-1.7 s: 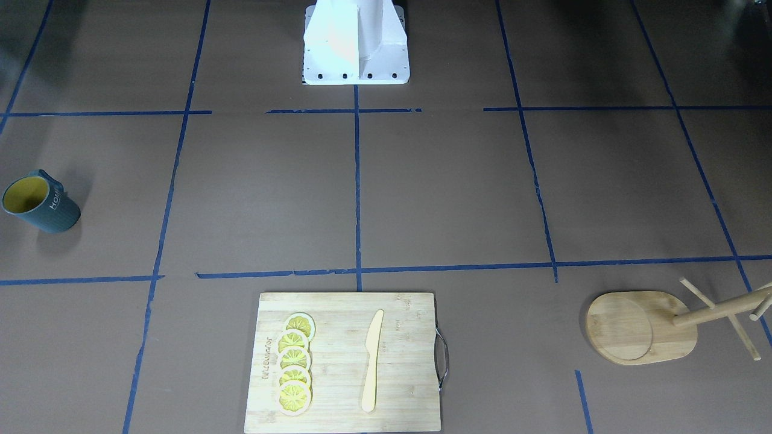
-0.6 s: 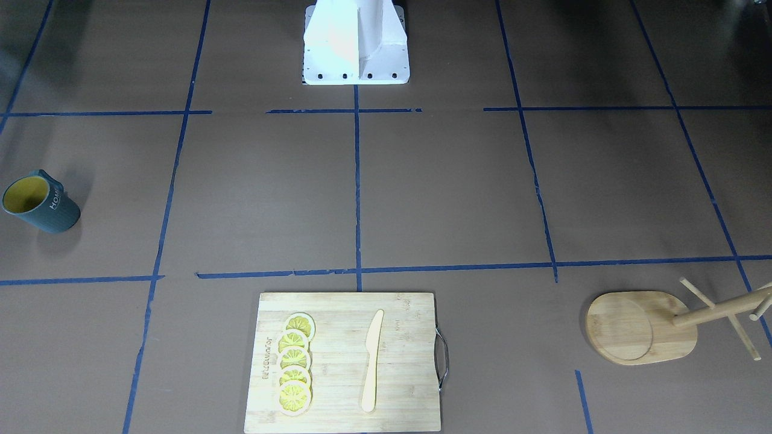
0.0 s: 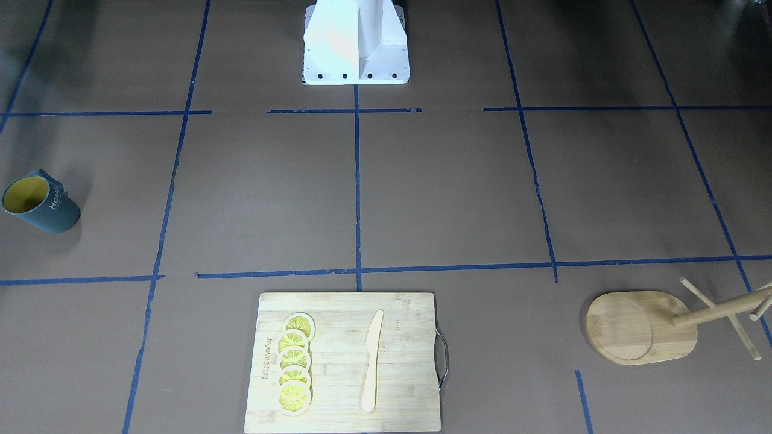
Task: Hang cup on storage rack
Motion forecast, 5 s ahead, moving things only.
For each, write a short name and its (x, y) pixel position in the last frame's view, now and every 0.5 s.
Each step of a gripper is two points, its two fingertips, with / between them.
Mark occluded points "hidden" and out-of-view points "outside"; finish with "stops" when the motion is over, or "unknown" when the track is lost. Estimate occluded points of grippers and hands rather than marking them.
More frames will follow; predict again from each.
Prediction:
blue mug with yellow inside: (42, 203) (42, 203) (42, 203) (42, 203) (42, 203) (42, 203) (42, 203) (46, 202) (62, 200) (121, 200) (203, 197)
robot's right gripper: outside outside (9, 152)/outside (5, 162)/outside (6, 176)/outside (10, 186)/outside (27, 186)/outside (26, 195)/(1, 206) (25, 198)/(23, 199) (79, 191)/(76, 191) (214, 182)/(212, 181)

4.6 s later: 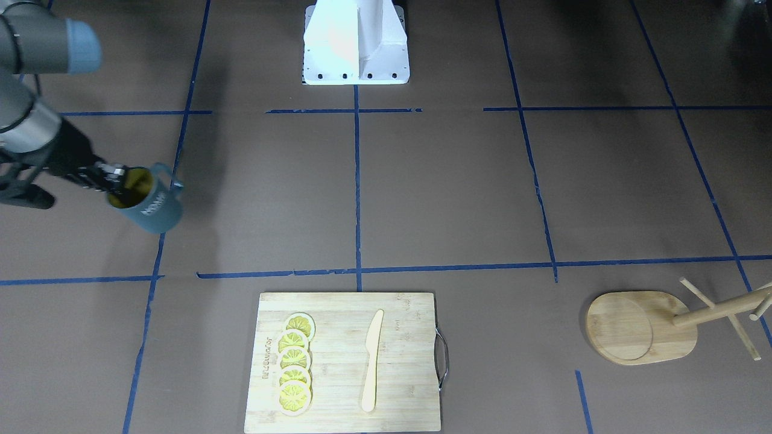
blue mug with yellow inside: (147, 200) (225, 196) (303, 192) (367, 188) stops
robot's left gripper: outside outside outside outside outside outside outside outside outside outside/(742, 144) (668, 188)/(627, 152)
robot's right gripper: (114, 190)/(111, 190) (245, 177)/(243, 176) (324, 171)/(322, 170) (353, 171)/(346, 168) (357, 177)/(321, 164) (258, 199)/(205, 191) (35, 241)/outside outside outside outside outside

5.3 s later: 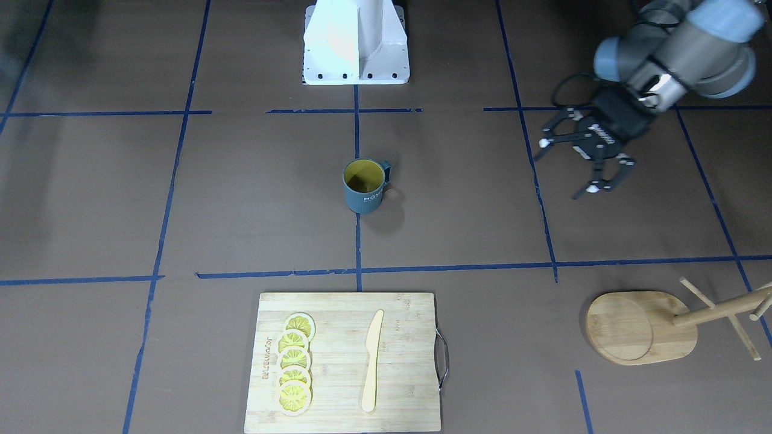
blue mug with yellow inside: (365, 186) (365, 186) (365, 186) (365, 186) (365, 186) (365, 186) (364, 188) (392, 208) (419, 229) (482, 260) (574, 300)
robot's left gripper: (574, 197)/(538, 163) (463, 180)/(434, 151) (408, 172)/(382, 144) (403, 177)/(378, 150) (396, 186)/(372, 160) (385, 183)/(374, 172) (380, 181)/(374, 174) (382, 181)/(375, 174) (409, 203)/(401, 197) (463, 237)/(459, 233) (551, 269)/(558, 270)

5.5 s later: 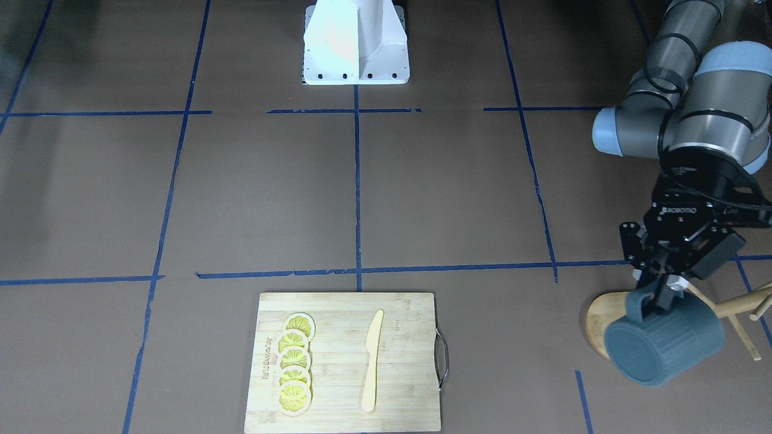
blue mug with yellow inside: (663, 339) (693, 330) (722, 322) (732, 315) (735, 309) (736, 305) (735, 308) (735, 314) stops
robot's left gripper: (636, 302)/(651, 305) (694, 318)/(713, 322) (717, 292)/(735, 295) (724, 281)/(742, 283) (728, 280)/(745, 283) (728, 276)/(744, 279) (725, 279)/(742, 282) (708, 269)/(767, 278) (718, 216)/outside (712, 162)/outside (698, 180)/(716, 156)

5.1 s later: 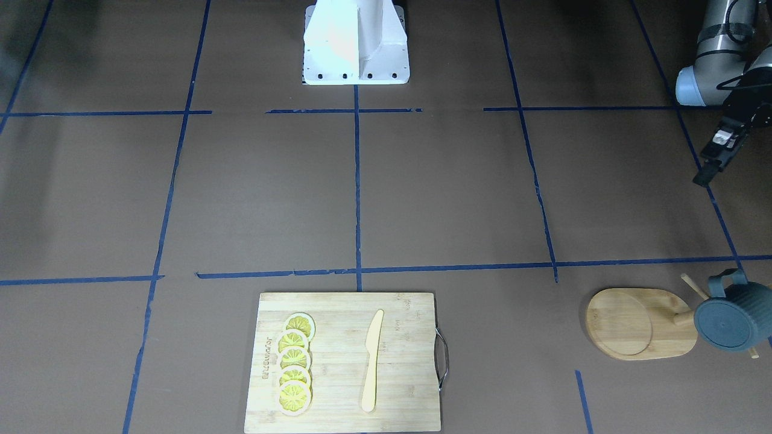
robot's left gripper: (697, 183)/(708, 160) (725, 207)/(692, 184) outside/(743, 211) outside outside outside outside outside stops

